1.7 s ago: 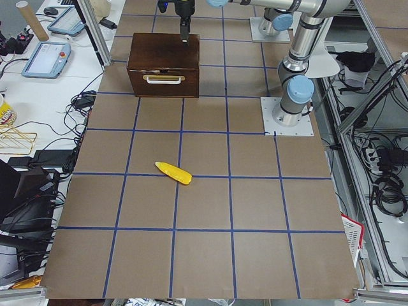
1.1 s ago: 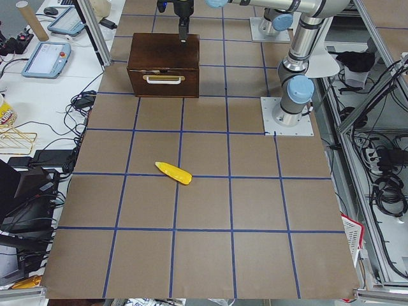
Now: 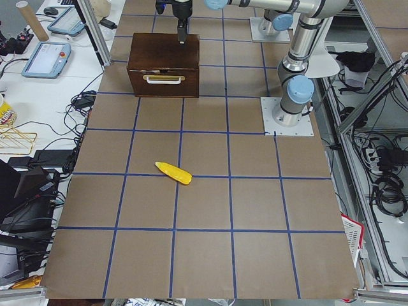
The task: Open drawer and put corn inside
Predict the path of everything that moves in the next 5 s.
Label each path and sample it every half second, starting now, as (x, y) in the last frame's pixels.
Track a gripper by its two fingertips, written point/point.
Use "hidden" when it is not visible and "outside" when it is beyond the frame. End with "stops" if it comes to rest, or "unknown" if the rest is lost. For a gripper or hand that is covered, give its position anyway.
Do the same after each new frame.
robot's left gripper: (183, 48)/(185, 35) (178, 57)/(179, 44) (165, 75)/(166, 60) (164, 89)/(166, 74) (165, 93)/(167, 78) (166, 95)/(168, 79) (167, 94)/(168, 78) (167, 96)/(168, 81) (167, 97)/(167, 81) (165, 99)/(166, 83) (163, 100)/(164, 84)

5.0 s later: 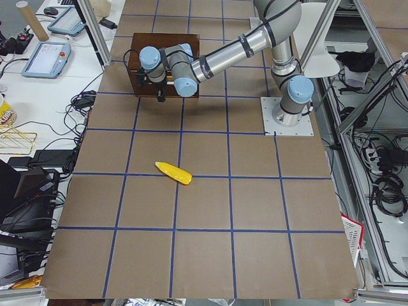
wooden drawer with white handle: (164, 73) (163, 79) (163, 84) (162, 88) (162, 89) stops
robot's left gripper: (164, 100)/(164, 84) (162, 106)/(163, 90) (163, 113)/(162, 96) (162, 119)/(161, 102) (162, 121)/(161, 104) (162, 120)/(160, 103) (163, 125)/(162, 108) (165, 146)/(168, 129) (166, 166)/(173, 149) (170, 181)/(180, 165) (172, 183)/(182, 168)

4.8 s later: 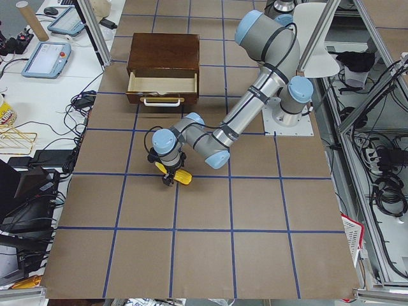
yellow corn cob: (174, 173) (173, 173) (173, 173) (170, 162) (165, 140) (161, 118) (158, 96) (157, 81) (159, 75) (160, 76) (161, 78)
robot's left gripper: (172, 183)/(182, 167) (174, 182)/(181, 170) (175, 179)/(179, 173) (174, 178)/(178, 172) (167, 165)/(171, 161) (164, 133)/(167, 129) (161, 96)/(164, 93) (162, 85)/(163, 82) (164, 79)/(165, 75) (166, 80)/(167, 76) (167, 83)/(167, 78)

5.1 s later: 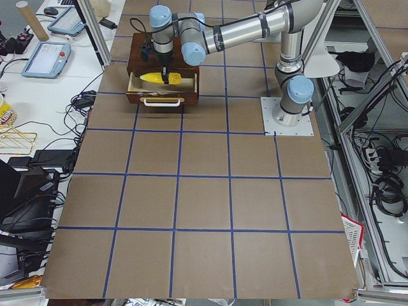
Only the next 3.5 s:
robot's left gripper: (167, 84)/(167, 77) (166, 85)/(167, 73) (164, 77)/(166, 64) (174, 60)/(175, 46) (183, 52)/(184, 39) stops

